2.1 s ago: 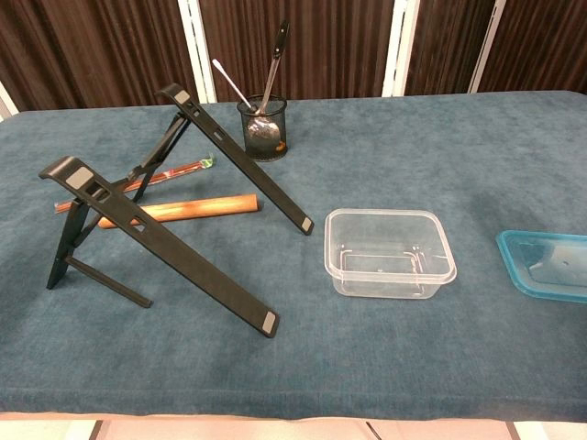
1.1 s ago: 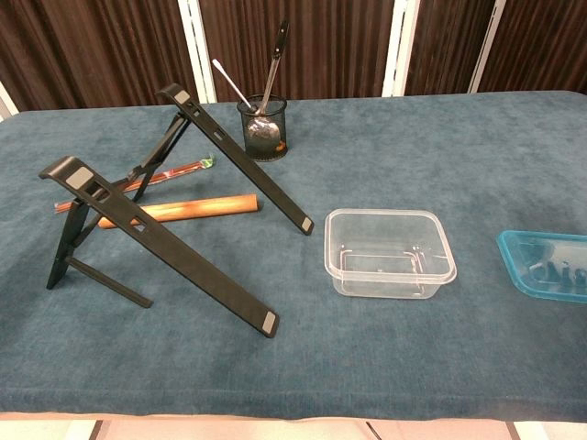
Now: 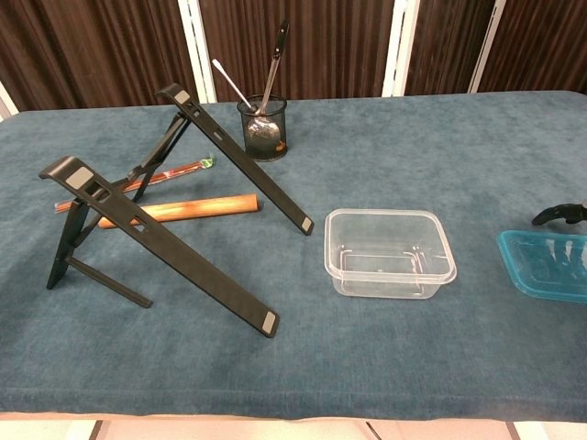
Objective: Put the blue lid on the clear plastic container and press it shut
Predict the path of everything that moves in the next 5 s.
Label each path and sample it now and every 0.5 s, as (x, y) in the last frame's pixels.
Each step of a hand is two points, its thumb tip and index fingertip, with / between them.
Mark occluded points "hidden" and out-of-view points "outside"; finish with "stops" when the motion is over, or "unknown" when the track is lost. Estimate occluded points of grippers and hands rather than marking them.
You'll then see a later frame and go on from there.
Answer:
blue plastic lid: (563, 267) (563, 267) (563, 264) (561, 249) (555, 224) (528, 177) (451, 167) (405, 202) (407, 221) (398, 229) (392, 234)
five-fingered robot hand: (585, 309)/(533, 224) (585, 307)/(529, 227) (583, 303)/(528, 230) (579, 288)/(527, 216) (572, 264)/(524, 190) (545, 220)/(497, 140) (461, 209)/(423, 127) (412, 244)/(378, 164) (414, 262)/(379, 183) (406, 272)/(371, 191) (399, 277)/(365, 196)

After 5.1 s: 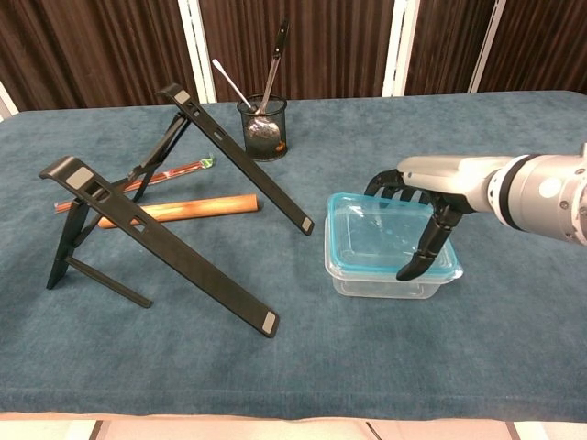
blue plastic lid: (391, 235) (392, 236) (391, 236) (389, 237) (387, 241) stops
five-fingered robot hand: (398, 278)/(364, 197) (399, 279)/(365, 199) (398, 279)/(364, 198) (395, 281)/(362, 201) (393, 284)/(360, 204) (393, 286)/(358, 207) (393, 287)/(358, 209) (394, 288)/(358, 210) (396, 289)/(358, 210) (399, 288)/(360, 206) (406, 288)/(361, 203)

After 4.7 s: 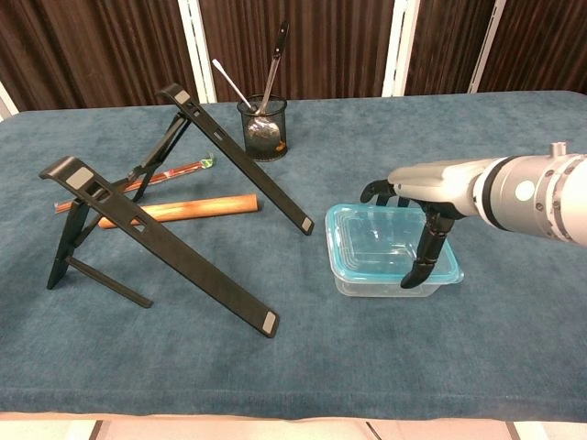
five-fingered robot hand: (402, 286)/(362, 202) (408, 289)/(360, 204) (411, 261)/(360, 175) (382, 262)/(343, 199) (373, 265)/(340, 211) (372, 267)/(340, 215) (371, 268)/(339, 217) (368, 265)/(341, 219) stops

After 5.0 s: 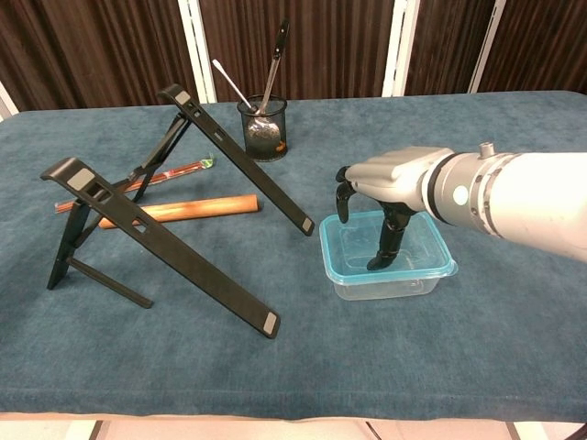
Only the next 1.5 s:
five-fingered robot hand: (369, 269)/(344, 222) (392, 217)/(359, 163) (484, 177)/(434, 78) outside

